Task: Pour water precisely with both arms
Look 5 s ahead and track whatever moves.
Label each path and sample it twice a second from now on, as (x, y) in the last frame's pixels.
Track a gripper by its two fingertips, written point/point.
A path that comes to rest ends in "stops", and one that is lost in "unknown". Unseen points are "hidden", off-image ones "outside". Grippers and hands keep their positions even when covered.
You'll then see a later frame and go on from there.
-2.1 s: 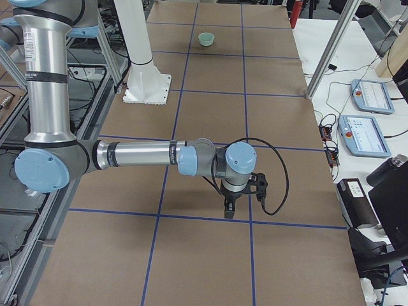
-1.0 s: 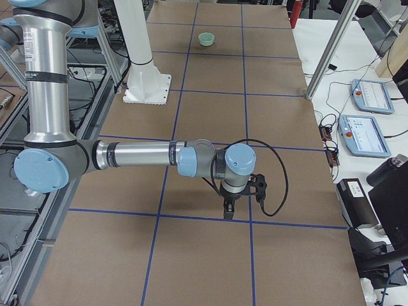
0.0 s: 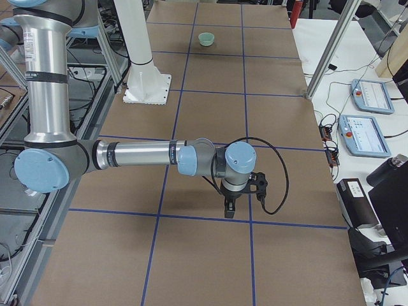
light green bowl: (206, 39) (206, 39) (206, 39) (206, 39) (206, 39) (207, 39) (209, 37) (215, 36) (227, 47) (232, 70) (235, 88)
robot's left gripper: outside/(228, 2) (217, 14)/(218, 18) (211, 23)/(210, 27) (208, 29)/(207, 34) (209, 33)/(207, 38) (209, 36)/(208, 39) (209, 36)/(209, 36) (213, 32)/(213, 32) (225, 43)/(225, 43) (231, 72)/(231, 72) (232, 84)/(232, 85)

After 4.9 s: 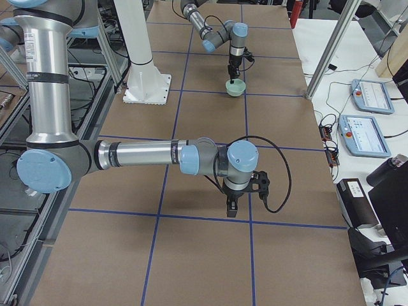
robot's left gripper: (232, 83)/(233, 83) (231, 83)/(233, 85) (233, 75)/(238, 80) (233, 70)/(239, 76) (231, 66)/(236, 70) (229, 62)/(235, 67) stops
robot's right gripper: (230, 190)/(230, 212) (235, 183)/(236, 205) (233, 171)/(231, 194) (217, 166)/(212, 187) (208, 155)/(201, 173) (202, 145)/(193, 159) (200, 147)/(193, 160) (205, 151)/(200, 165) (206, 153)/(202, 166) (207, 156)/(203, 168) (207, 160)/(204, 173)

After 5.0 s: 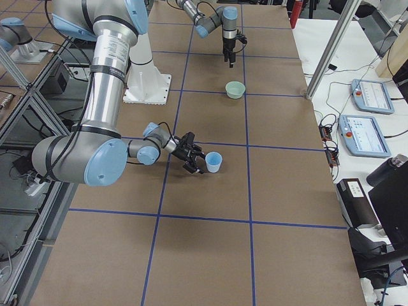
light blue cup: (214, 162) (214, 162) (214, 162) (214, 162) (214, 162) (214, 162) (214, 162) (217, 161) (225, 157) (236, 135) (243, 104)
robot's left gripper: (227, 63)/(232, 68) (227, 63)/(232, 68) (227, 63)/(232, 68) (227, 63)/(231, 68) (227, 63)/(231, 68) (227, 63)/(231, 68) (227, 63)/(231, 68) (227, 63)/(231, 68) (227, 62)/(232, 68) (230, 58)/(234, 63) (236, 46)/(238, 52)
robot's right gripper: (207, 160)/(204, 173) (209, 158)/(206, 171) (212, 158)/(209, 171) (215, 156)/(212, 169) (216, 159)/(213, 172) (217, 159)/(214, 172) (218, 159)/(215, 172) (221, 158)/(218, 170) (227, 156)/(226, 166) (237, 137)/(238, 147) (244, 99)/(249, 108)

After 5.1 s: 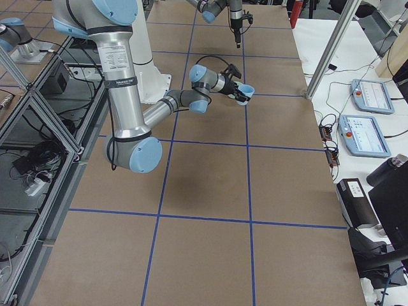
light blue cup: (245, 94) (241, 93) (236, 91) (232, 90) (231, 87) (231, 85) (230, 85) (231, 84) (232, 83) (235, 81) (238, 79)
robot's left gripper: (238, 42)/(239, 48) (241, 32)/(241, 37) (242, 28)/(242, 34) (243, 25)/(243, 30) stops
robot's right gripper: (244, 91)/(249, 99) (242, 81)/(248, 86) (237, 87)/(244, 90) (230, 88)/(237, 91) (229, 88)/(237, 88) (228, 88)/(236, 86) (227, 90)/(235, 86) (229, 89)/(237, 84) (230, 88)/(237, 82) (230, 86)/(237, 81) (233, 82)/(239, 81)

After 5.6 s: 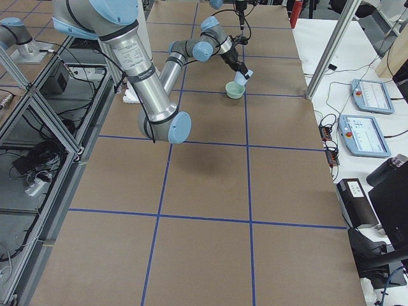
light blue cup: (243, 76) (242, 99) (242, 122) (241, 143) (241, 157) (241, 172) (241, 179) (240, 182) (239, 183) stops
robot's right gripper: (242, 78)/(248, 81) (239, 89)/(242, 95) (241, 115)/(241, 123) (244, 142)/(243, 152) (245, 163)/(244, 173) (244, 173)/(244, 184) (244, 176)/(243, 187) (243, 180)/(243, 191) (243, 180)/(242, 192) (241, 177)/(241, 192) (237, 173)/(238, 188)

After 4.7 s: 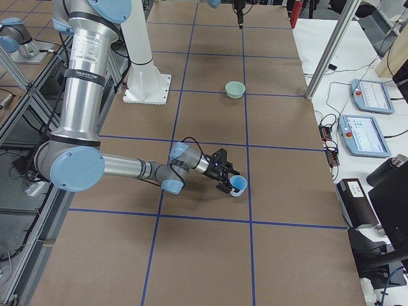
light green bowl: (235, 90) (235, 90) (235, 90) (235, 90) (235, 90) (235, 90) (236, 88) (237, 79) (237, 69) (227, 55) (217, 41)
robot's left gripper: (240, 24)/(241, 29) (241, 25)/(242, 29) (241, 34)/(243, 38) (240, 56)/(244, 61) (235, 70)/(238, 76) (232, 80)/(235, 86) (233, 84)/(235, 88) (235, 84)/(235, 84) (236, 65)/(236, 65) (227, 43)/(227, 43) (216, 35)/(216, 35)
robot's right gripper: (239, 175)/(239, 191) (239, 170)/(240, 185) (256, 168)/(260, 184) (269, 171)/(276, 189) (257, 179)/(262, 198) (253, 180)/(257, 199) (253, 180)/(257, 200) (253, 181)/(256, 200) (251, 179)/(255, 199) (252, 176)/(256, 196) (253, 175)/(256, 195)

